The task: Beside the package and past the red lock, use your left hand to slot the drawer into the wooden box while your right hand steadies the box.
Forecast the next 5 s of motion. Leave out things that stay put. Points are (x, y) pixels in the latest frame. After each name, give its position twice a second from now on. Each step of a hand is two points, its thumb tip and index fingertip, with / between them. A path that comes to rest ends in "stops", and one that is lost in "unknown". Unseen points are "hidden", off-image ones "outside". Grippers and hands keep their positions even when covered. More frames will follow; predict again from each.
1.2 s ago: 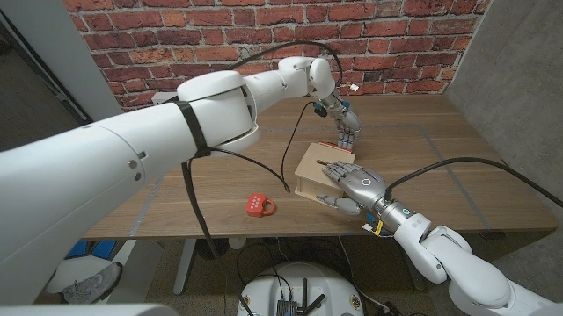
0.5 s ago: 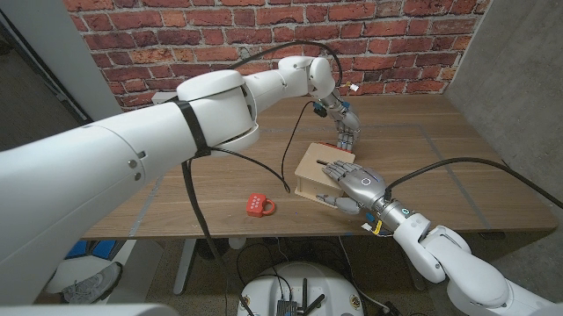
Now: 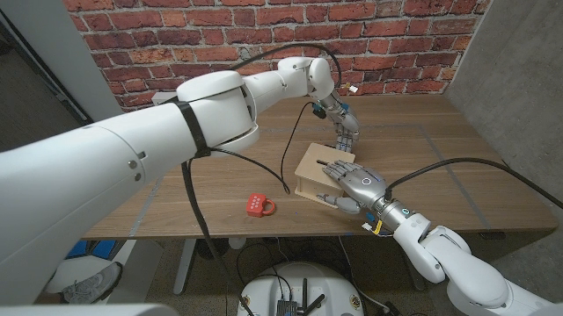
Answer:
left robot hand: (355, 143)/(349, 154) (355, 145)/(348, 156) (355, 146)/(347, 157) (354, 146)/(347, 157) (354, 143)/(348, 154) (354, 139)/(349, 150) (354, 133)/(349, 143) (352, 124)/(349, 134) (347, 114)/(347, 122) (342, 105)/(343, 111) (336, 96)/(340, 100)
right robot hand: (317, 196)/(323, 169) (317, 196)/(323, 169) (317, 196)/(323, 169) (316, 197)/(322, 169) (316, 196)/(323, 169) (318, 192)/(324, 165) (322, 183)/(328, 155) (328, 172)/(336, 145) (334, 160)/(344, 135) (341, 147)/(351, 124) (347, 134)/(359, 113)

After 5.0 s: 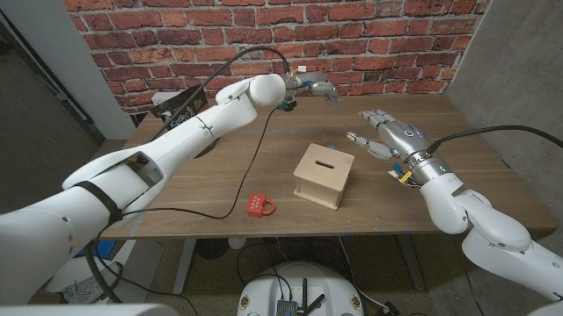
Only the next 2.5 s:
left robot hand: (336, 96)/(340, 100) (326, 90)/(332, 91) (315, 86)/(321, 84) (306, 87)/(308, 81) (298, 89)/(298, 82) (290, 91)/(289, 83)
right robot hand: (347, 134)/(359, 113) (356, 122)/(367, 105) (363, 110)/(373, 98) (370, 105)/(377, 94) (374, 109)/(380, 93) (379, 113)/(383, 93)

